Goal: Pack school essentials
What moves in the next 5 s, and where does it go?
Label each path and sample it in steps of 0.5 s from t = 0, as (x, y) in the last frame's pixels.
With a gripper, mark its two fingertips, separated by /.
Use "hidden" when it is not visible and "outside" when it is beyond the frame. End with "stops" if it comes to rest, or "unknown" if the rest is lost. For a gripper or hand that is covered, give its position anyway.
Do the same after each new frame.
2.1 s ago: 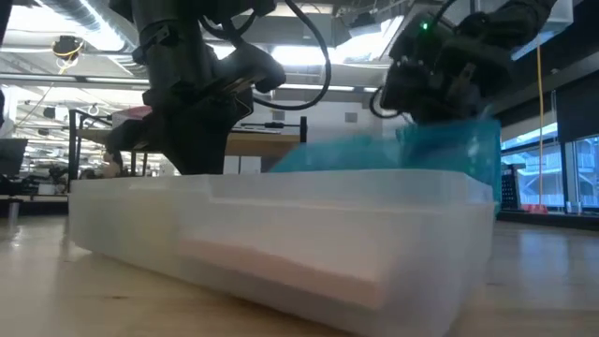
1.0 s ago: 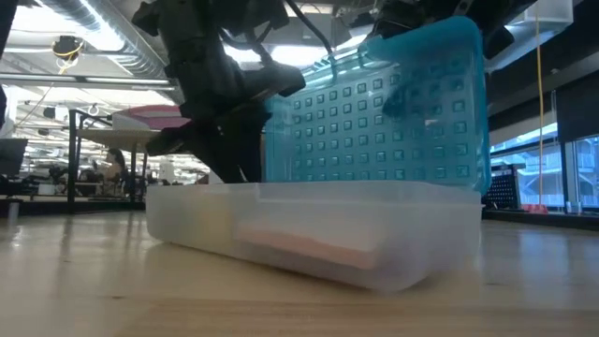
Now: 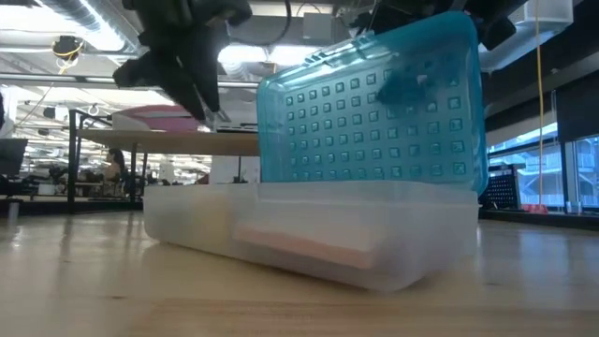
translucent pencil box with teal lid: (336, 168) (329, 182) (320, 204) (320, 204) (320, 205) (313, 205) (302, 204) (304, 204) stops
robot's left gripper: (203, 120)/(215, 113) (206, 109)/(216, 102) (223, 91)/(230, 81) (219, 88)/(214, 77) (200, 131)/(195, 127) (214, 127)/(214, 127) (231, 150)/(231, 149) (232, 159)/(232, 159) (232, 68)/(232, 68) outside (182, 14)/(182, 14)
robot's right gripper: (381, 102)/(380, 103) (368, 111)/(367, 112) (346, 95)/(346, 96) (363, 78)/(362, 79) (358, 140)/(358, 141) (362, 165)/(362, 166) (362, 190)/(361, 191) (364, 176)/(364, 176) (376, 41)/(376, 41) outside outside

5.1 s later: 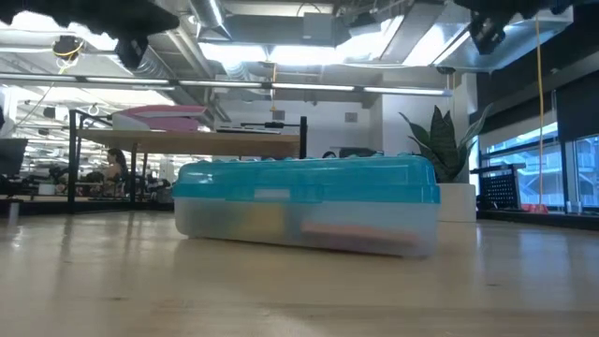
robot's left gripper: (178, 21)/(178, 21) (161, 26)/(161, 26) (155, 41)/(155, 41) (162, 68)/(162, 68) (162, 80)/(162, 80) stops
robot's right gripper: outside outside outside (482, 46)/(482, 46) (472, 80)/(472, 80) (469, 86)/(468, 87) stops

